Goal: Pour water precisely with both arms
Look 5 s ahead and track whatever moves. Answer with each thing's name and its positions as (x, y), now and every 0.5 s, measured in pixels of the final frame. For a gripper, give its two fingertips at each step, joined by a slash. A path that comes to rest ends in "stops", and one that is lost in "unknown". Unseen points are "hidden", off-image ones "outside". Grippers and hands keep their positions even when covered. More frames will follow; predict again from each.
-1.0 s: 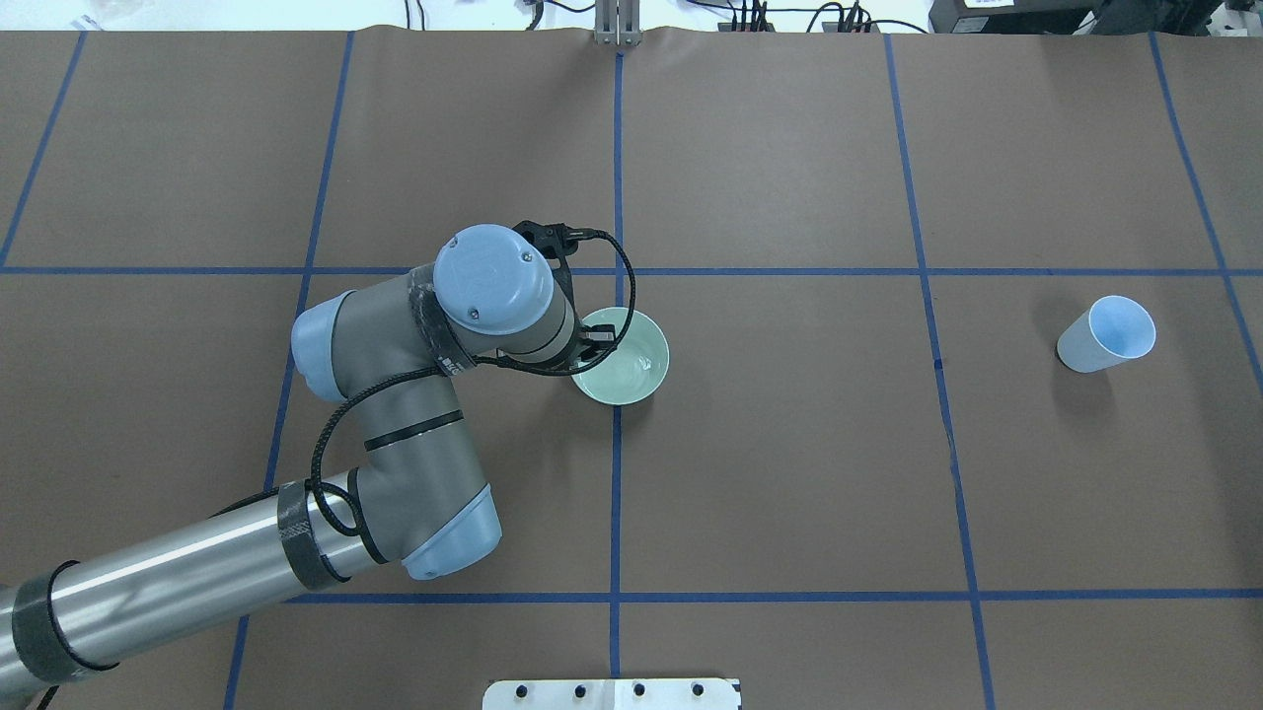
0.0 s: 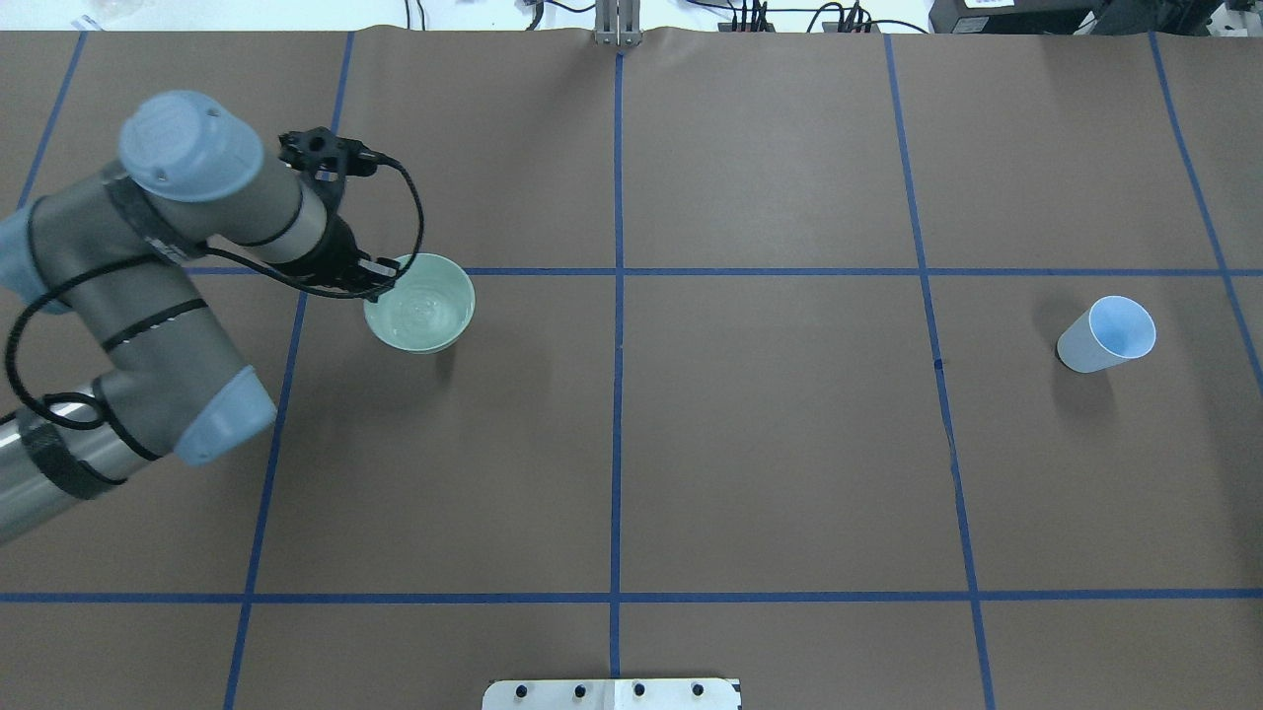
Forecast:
pale green bowl: (420, 304) (235, 319) (155, 344) (134, 354) stops
robot's left gripper: (375, 296)/(376, 296) (192, 302)/(194, 302) (104, 327)/(106, 328) (70, 322)/(95, 336) outside/(20, 282) outside outside outside outside outside outside

